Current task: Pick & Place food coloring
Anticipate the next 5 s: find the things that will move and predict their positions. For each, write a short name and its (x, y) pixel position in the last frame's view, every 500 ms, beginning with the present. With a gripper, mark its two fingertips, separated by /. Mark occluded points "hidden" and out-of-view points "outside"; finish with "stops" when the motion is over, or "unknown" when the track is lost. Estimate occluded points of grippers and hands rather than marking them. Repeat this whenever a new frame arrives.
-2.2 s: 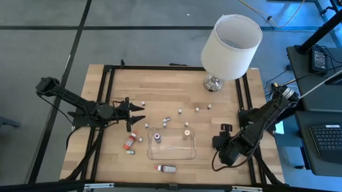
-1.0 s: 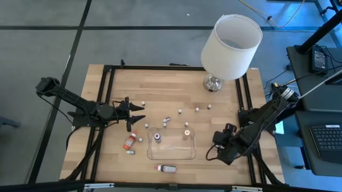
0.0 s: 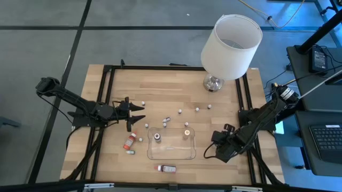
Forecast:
blue food coloring bottle: hidden hidden (197, 133) (184, 135) hidden hidden hidden (168, 135) stops
robot's right gripper: (217, 146)/(219, 140) (217, 145)/(218, 141) (199, 135)/(199, 130) (185, 136)/(185, 131) (181, 135)/(180, 131) (181, 137)/(180, 132) (181, 136)/(180, 131) (181, 135)/(180, 131) (181, 135)/(180, 131) (179, 134)/(178, 129) (170, 144)/(168, 132)

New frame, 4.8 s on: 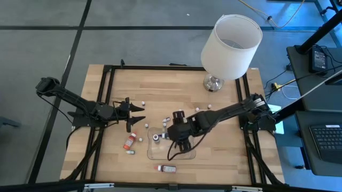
blue food coloring bottle: (166, 135) (166, 135) (166, 135) hidden hidden hidden hidden (183, 137) (180, 137) (176, 136) (172, 135)
robot's left gripper: (145, 110)/(146, 117) (145, 110)/(146, 117) (145, 110)/(146, 116) (145, 110)/(146, 116) (145, 110)/(146, 116) (145, 110)/(146, 116) (145, 110)/(146, 116) (145, 110)/(146, 116) (145, 111)/(146, 117) (150, 115)/(149, 122) (165, 124)/(164, 132)
robot's right gripper: (174, 139)/(172, 128) (169, 147)/(168, 136) (168, 147)/(167, 136) (171, 143)/(170, 135) (173, 140)/(172, 134) (173, 139)/(173, 135) (178, 140)/(177, 136) (189, 137)/(189, 133) (181, 147)/(180, 143) (173, 138)/(173, 134) (173, 137)/(172, 133)

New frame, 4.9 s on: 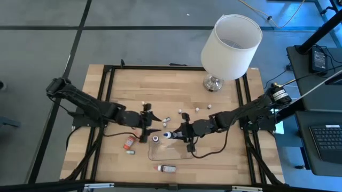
blue food coloring bottle: (172, 135) (171, 134) (171, 133) (170, 132) (169, 132) (168, 131) (168, 130) (167, 132) (166, 135) stops
robot's left gripper: (162, 122)/(162, 130) (169, 128)/(167, 136) (170, 130)/(169, 138) (170, 130)/(169, 137) (170, 131)/(169, 135) (168, 131)/(168, 135) (167, 129)/(166, 133) (166, 129)/(165, 133) (166, 132)/(165, 136) stops
robot's right gripper: (173, 138)/(172, 133) (173, 135)/(172, 131) (173, 135)/(173, 131) (173, 135)/(173, 131) (173, 136)/(173, 131) (183, 140)/(181, 129) (187, 142)/(185, 131) (186, 135)/(186, 124) stops

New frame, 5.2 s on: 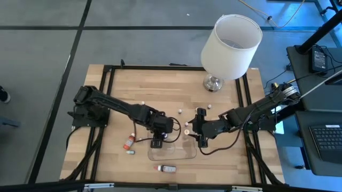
robot's left gripper: (164, 133)/(164, 137) (158, 128)/(158, 133) (143, 126)/(145, 130) (141, 125)/(142, 129) stops
robot's right gripper: (188, 135)/(188, 123) (188, 135)/(188, 124) (188, 135)/(188, 124) (195, 129)/(195, 118) (205, 110)/(210, 102) (208, 107)/(214, 101) (207, 106)/(214, 101) (205, 108)/(212, 103) (207, 107)/(212, 103) (209, 106)/(210, 105) (200, 105)/(201, 104)

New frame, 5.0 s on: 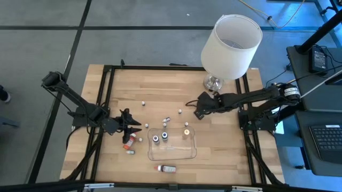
small white cap: hidden (177, 141) hidden hidden hidden hidden (172, 150) stops
robot's left gripper: (142, 125)/(142, 130) (142, 125)/(142, 130) (142, 125)/(142, 130) (142, 125)/(142, 130) (142, 125)/(142, 130) (142, 125)/(142, 130) (142, 126)/(142, 130) (142, 124)/(143, 128) (142, 123)/(143, 128) (141, 129)/(141, 135) (133, 130)/(135, 134)
robot's right gripper: (200, 105)/(201, 104) (180, 128)/(180, 125) (170, 153)/(170, 151) (168, 151)/(168, 148) (169, 150)/(169, 147) (171, 150)/(171, 145) (191, 138)/(191, 133) (202, 124)/(203, 119) (203, 118)/(204, 113) stops

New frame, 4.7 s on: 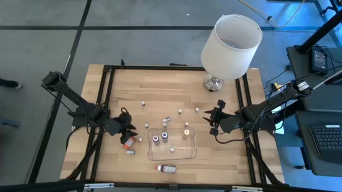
robot's left gripper: (136, 130)/(137, 134) (133, 129)/(136, 133) (135, 127)/(136, 131) (135, 125)/(137, 132) (131, 132)/(134, 137) (130, 132)/(135, 138) (129, 133)/(134, 140) (129, 134)/(134, 140) (129, 135)/(132, 140) (129, 137)/(131, 141) (136, 134)/(137, 138)

